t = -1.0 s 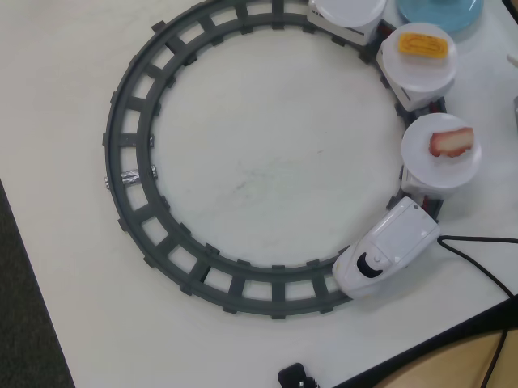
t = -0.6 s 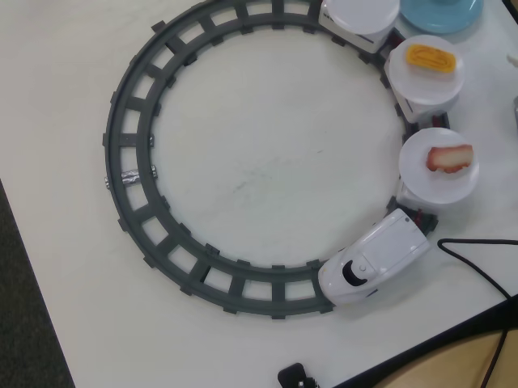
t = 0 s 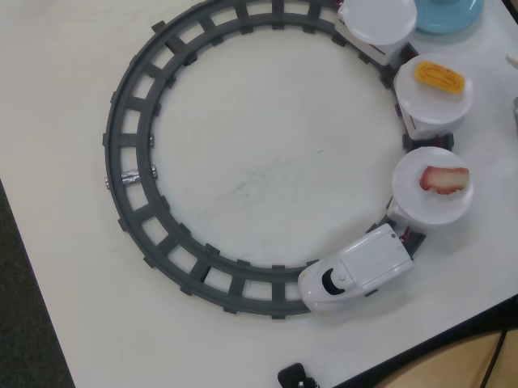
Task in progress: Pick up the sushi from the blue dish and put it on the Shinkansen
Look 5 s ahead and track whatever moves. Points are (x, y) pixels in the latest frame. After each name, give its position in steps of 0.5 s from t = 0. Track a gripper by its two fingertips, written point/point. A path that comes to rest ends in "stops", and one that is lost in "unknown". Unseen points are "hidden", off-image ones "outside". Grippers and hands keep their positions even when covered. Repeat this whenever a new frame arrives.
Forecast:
white Shinkansen toy locomotive: (355, 269) (338, 276) (320, 282) (300, 286) (280, 288) (262, 287) (243, 285) (226, 281) (210, 274) (195, 266) (180, 256)
train car with white plate: (432, 188) (424, 205) (414, 221) (403, 235) (390, 247) (375, 258) (359, 268) (343, 275) (325, 282) (306, 286) (287, 288)
train car with white plate: (433, 95) (438, 111) (440, 127) (442, 143) (439, 160) (435, 176) (430, 192) (422, 208) (412, 223) (400, 237) (386, 250)
train car with white plate: (376, 21) (389, 30) (402, 42) (414, 55) (421, 69) (428, 84) (435, 99) (440, 115) (441, 132) (442, 148) (439, 165)
red and white octopus sushi: (444, 179) (437, 197) (428, 214) (418, 230) (405, 244) (389, 257) (373, 269) (355, 277) (336, 285) (316, 290) (296, 293)
yellow egg sushi: (439, 78) (444, 95) (448, 112) (449, 130) (448, 148) (444, 166) (440, 183) (432, 200) (423, 216) (411, 232) (398, 245)
white robot gripper: outside outside outside outside outside outside (422, 3)/(443, 15) (428, 3)/(451, 18) (439, 4)/(458, 13) (435, 2)/(446, 10) (435, 2)/(446, 10)

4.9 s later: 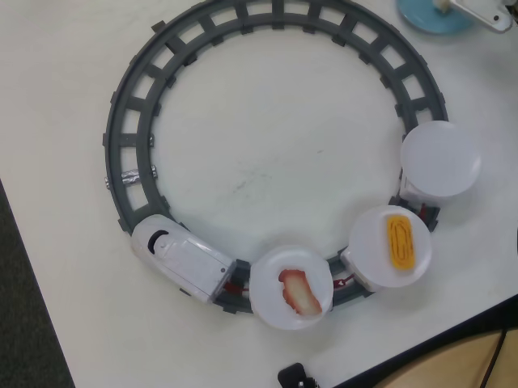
orange shrimp sushi: (442, 2) hidden hidden (434, 162) (420, 183) (398, 214) (379, 237) (361, 260) (343, 277) (324, 283) (305, 287)
white Shinkansen toy locomotive: (183, 258) (170, 247) (158, 234) (149, 221) (140, 207) (134, 192) (130, 179) (127, 167) (124, 152) (122, 136) (122, 120)
train car with white plate: (291, 288) (272, 288) (253, 285) (235, 281) (217, 275) (202, 268) (190, 261) (179, 253) (166, 243) (153, 230) (142, 217)
train car with white plate: (388, 247) (374, 259) (357, 268) (341, 276) (323, 282) (307, 285) (292, 286) (277, 287) (261, 287) (243, 283) (225, 278)
train car with white plate: (440, 162) (435, 179) (429, 195) (420, 210) (411, 225) (400, 237) (388, 246) (377, 256) (364, 265) (348, 273) (331, 280)
red and white octopus sushi: (300, 293) (279, 293) (258, 292) (238, 288) (219, 282) (202, 275) (189, 268) (175, 260) (162, 250) (148, 237) (136, 222)
yellow egg sushi: (401, 242) (386, 255) (369, 266) (352, 275) (334, 282) (316, 286) (301, 288) (285, 289) (268, 289) (248, 287) (229, 282)
white robot gripper: (435, 2)/(446, 10) outside outside (429, 150)/(430, 176) (412, 169)/(421, 193) (391, 193)/(409, 217) (380, 208)/(399, 237) (368, 222)/(389, 256) (383, 170)/(392, 222) outside outside

